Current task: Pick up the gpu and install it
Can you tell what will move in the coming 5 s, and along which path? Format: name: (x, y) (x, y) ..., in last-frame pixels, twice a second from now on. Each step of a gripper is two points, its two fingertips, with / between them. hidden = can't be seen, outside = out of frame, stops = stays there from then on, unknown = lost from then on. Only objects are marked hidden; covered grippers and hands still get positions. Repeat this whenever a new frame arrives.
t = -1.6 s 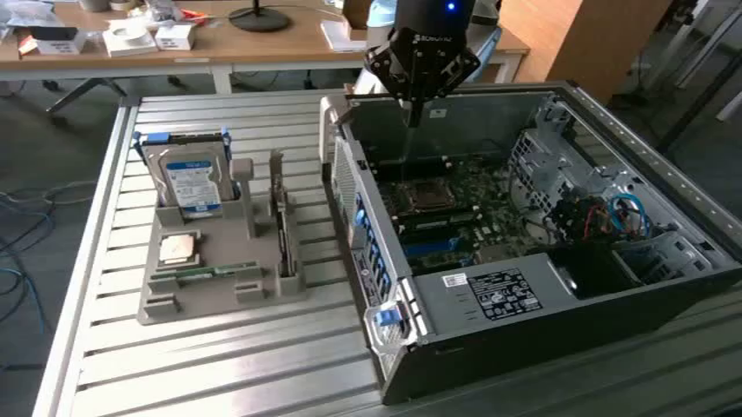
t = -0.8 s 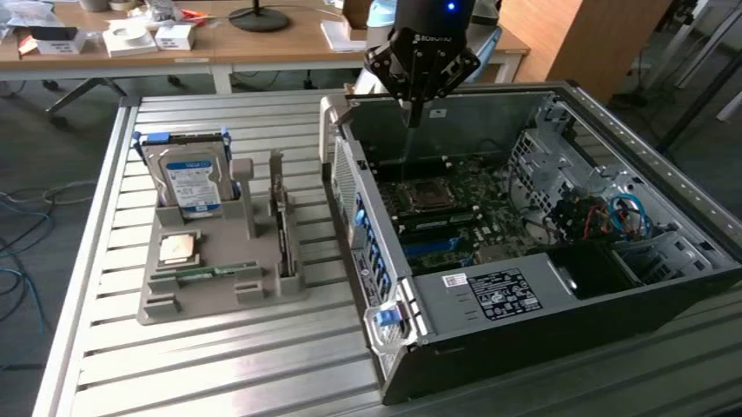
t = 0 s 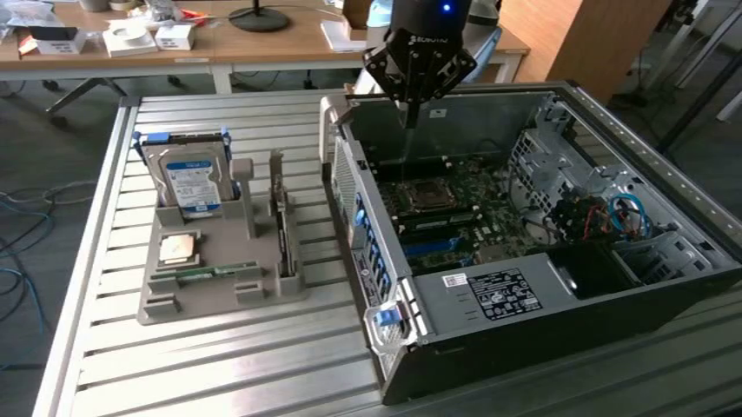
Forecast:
black two-finger gripper: (407, 126)/(413, 127) (401, 127)/(407, 128) (394, 128)/(401, 129) (388, 129)/(395, 130) (382, 130)/(388, 131) (374, 130)/(381, 132) (366, 131)/(373, 132) (359, 132)/(366, 133) (350, 133)/(357, 134) (343, 134)/(350, 135) (334, 135)/(341, 136)

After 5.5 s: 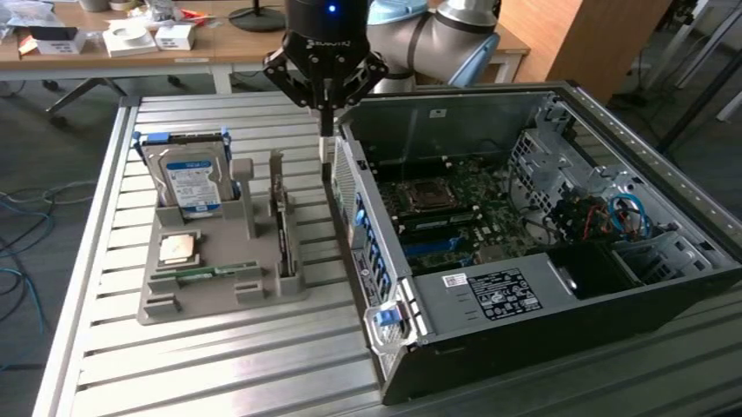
black two-finger gripper: (323, 136)/(330, 136) (314, 136)/(321, 136) (305, 137)/(312, 137) (297, 138)/(305, 138) (289, 138)/(297, 138) (282, 139)/(290, 139) (277, 140)/(285, 140) (271, 141)/(278, 141) (265, 141)/(272, 141) stops

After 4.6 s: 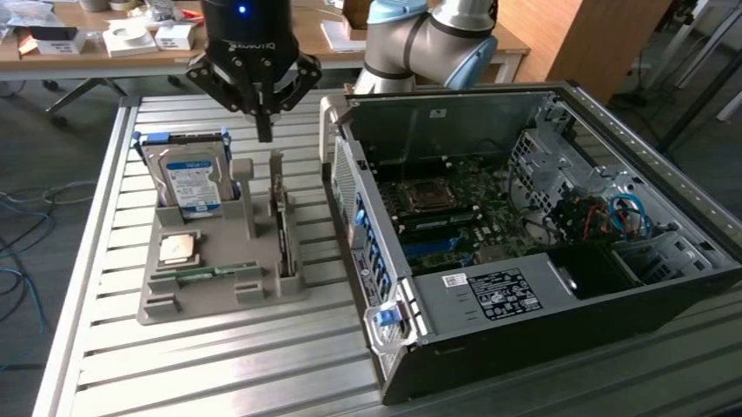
black two-finger gripper: (261, 141)/(269, 141) (259, 142)/(268, 142) (259, 142)/(267, 142) (259, 142)/(267, 142) (256, 143)/(269, 142) (249, 143)/(276, 142) (246, 144)/(280, 142) (245, 145)/(282, 144) (245, 148)/(282, 147) stops

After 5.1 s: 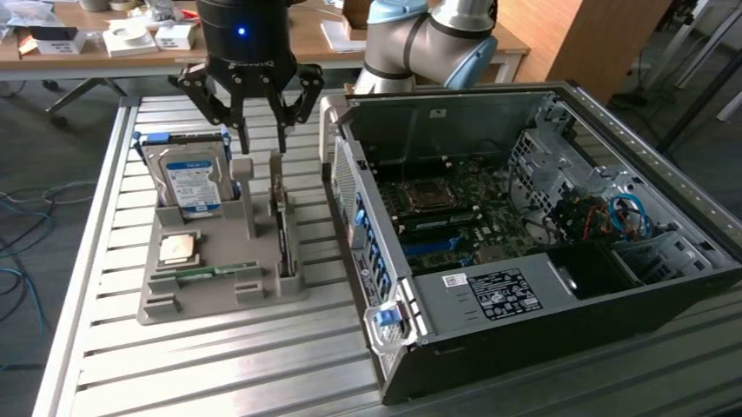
black two-finger gripper: (246, 153)/(283, 152) (246, 153)/(283, 152) (246, 154)/(283, 153) (247, 156)/(283, 155) (247, 159)/(283, 158) (247, 161)/(283, 160) (247, 162)/(283, 161) (247, 164)/(283, 163) stops

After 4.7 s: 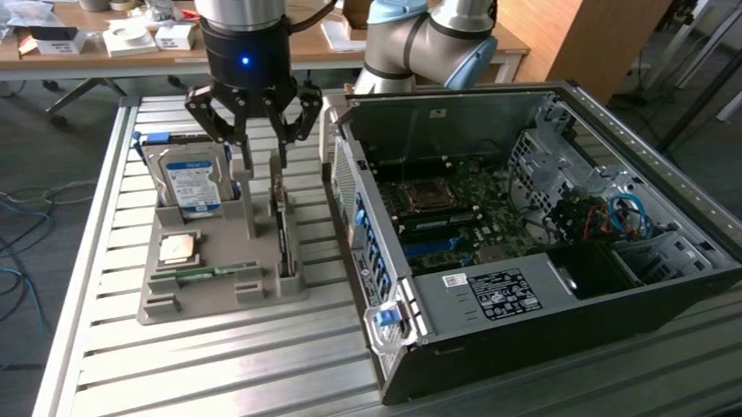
black two-finger gripper: (248, 168)/(284, 167) (248, 170)/(284, 168) (248, 171)/(284, 170) (248, 171)/(284, 170) (249, 174)/(284, 172) (249, 178)/(284, 176) (250, 182)/(284, 180) (251, 186)/(285, 185) (252, 191)/(285, 190) stops

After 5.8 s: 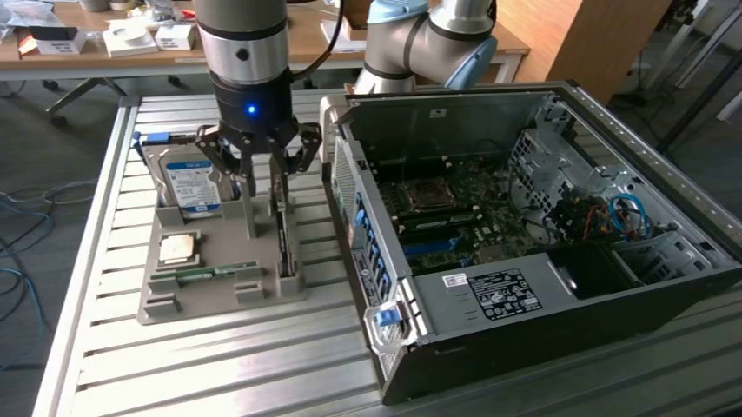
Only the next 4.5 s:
black two-finger gripper: (253, 196)/(285, 195) (254, 197)/(287, 196) (256, 199)/(288, 197) (257, 202)/(290, 201) (259, 205)/(292, 204) (259, 208)/(293, 206) (262, 209)/(295, 208) (264, 211)/(297, 210) (264, 214)/(298, 213) (265, 220)/(299, 219)

